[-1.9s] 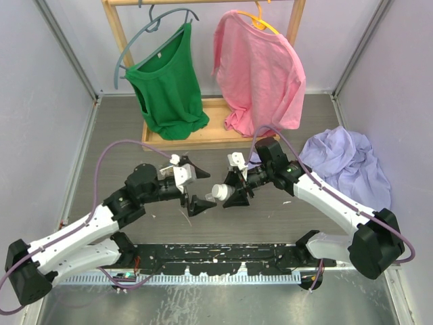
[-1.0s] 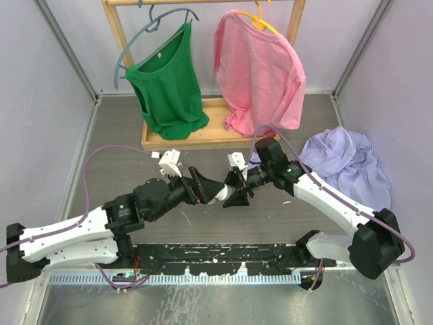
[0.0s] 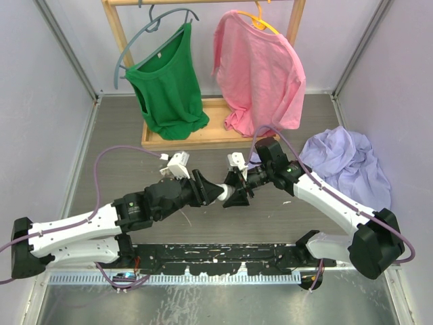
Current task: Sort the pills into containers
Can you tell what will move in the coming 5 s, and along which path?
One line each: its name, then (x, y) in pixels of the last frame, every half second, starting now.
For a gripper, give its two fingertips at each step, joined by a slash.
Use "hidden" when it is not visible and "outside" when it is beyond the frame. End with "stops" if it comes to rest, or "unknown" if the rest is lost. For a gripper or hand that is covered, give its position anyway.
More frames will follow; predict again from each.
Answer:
robot's left gripper: (214, 188)/(222, 188) (218, 189)/(225, 193) (218, 188)/(220, 198) (201, 170)/(213, 194) (199, 182)/(211, 184) (209, 186)/(223, 184) (212, 186)/(224, 185) (218, 189)/(225, 189) (219, 191)/(224, 199) (201, 179)/(217, 196) (208, 179)/(229, 186)

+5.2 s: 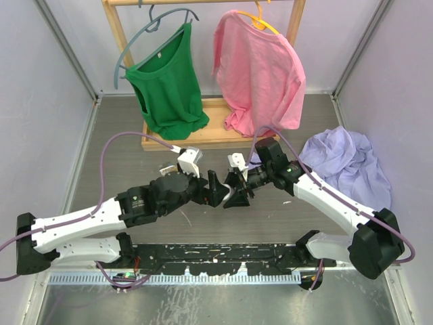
white-capped pill bottle: (227, 193) (224, 194) (210, 195) (185, 197) (160, 198) (149, 199) stops
robot's left gripper: (208, 181)/(229, 188) (219, 186)/(225, 188) (178, 185)/(187, 186) (141, 193)/(150, 190) (137, 190)/(153, 185) (169, 183)/(186, 183) (196, 170)/(210, 172) (201, 166)/(211, 166) (206, 168)/(214, 169) (209, 168)/(217, 169) (209, 170)/(216, 170)
robot's right gripper: (223, 206)/(219, 192) (223, 205)/(220, 191) (226, 205)/(221, 181) (226, 193)/(227, 171) (228, 178)/(235, 163) (231, 181)/(238, 169) (234, 180)/(240, 176) (234, 184)/(239, 181) (231, 187)/(236, 184) stops

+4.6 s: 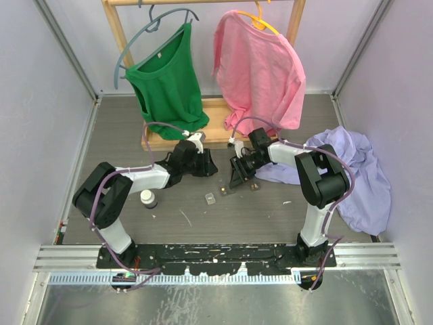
robot's left gripper: (209, 168)/(217, 169) (209, 170)/(216, 170) (210, 171)/(217, 172) (212, 173)/(218, 173) (217, 176)/(221, 177) (223, 185)/(225, 185) (221, 188)/(222, 189) (222, 183)/(223, 183) (224, 191)/(225, 191) (222, 189)/(224, 189) (189, 168)/(206, 173)
robot's right gripper: (230, 187)/(233, 185) (230, 189)/(234, 186) (229, 189)/(234, 186) (230, 189)/(234, 187) (230, 189)/(234, 187) (230, 189)/(233, 187) (230, 189)/(233, 187) (230, 189)/(233, 187) (230, 189)/(233, 187) (228, 189)/(234, 185) (241, 171)/(247, 154)

